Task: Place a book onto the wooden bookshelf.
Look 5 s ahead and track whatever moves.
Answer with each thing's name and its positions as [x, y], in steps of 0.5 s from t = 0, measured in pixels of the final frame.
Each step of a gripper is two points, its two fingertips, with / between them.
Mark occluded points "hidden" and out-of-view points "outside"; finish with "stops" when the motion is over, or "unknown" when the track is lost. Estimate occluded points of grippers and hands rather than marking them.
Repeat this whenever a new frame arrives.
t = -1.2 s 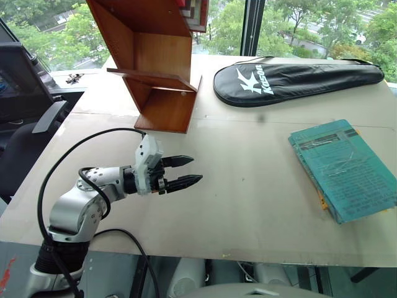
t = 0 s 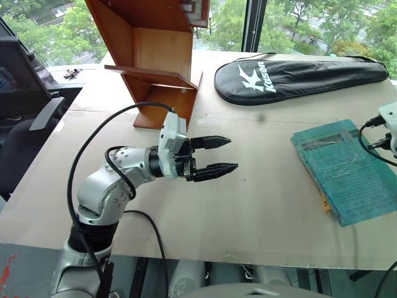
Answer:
teal book: [346, 169] [341, 169] [327, 169] [303, 171] [287, 173] [284, 175] [282, 177] [282, 177] [282, 177] [271, 159] [239, 121]
yellow paperback book: [348, 168] [342, 168] [328, 168] [307, 170] [294, 171] stops
left gripper: [231, 141]/[238, 165] [233, 141]/[240, 165] [226, 143]/[234, 166] [207, 152]/[214, 176] [197, 159]/[202, 183] [198, 163]/[203, 184] [206, 166]/[210, 184] [225, 167]/[227, 180] [245, 169]/[243, 176] [242, 157]/[240, 161] [215, 124]/[214, 128]
right gripper: [368, 147]/[369, 148] [365, 150]/[367, 153] [358, 154]/[359, 156] [350, 155]/[350, 158] [341, 157]/[340, 159] [342, 155]/[336, 160] [343, 157]/[334, 168] [347, 165]/[335, 187] [350, 173]/[336, 205] [345, 172]/[329, 208] [337, 156]/[321, 191]

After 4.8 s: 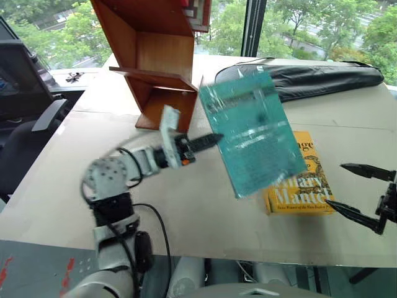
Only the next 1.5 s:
teal book: [251, 132] [219, 105] [188, 79] [175, 67]
left gripper: [223, 135]/[222, 140] [203, 106]/[202, 111] [183, 76]/[182, 82] [177, 62]/[177, 68]
right gripper: [340, 165]/[324, 201] [333, 142]/[316, 177] [327, 118]/[307, 153] [325, 100]/[303, 133]

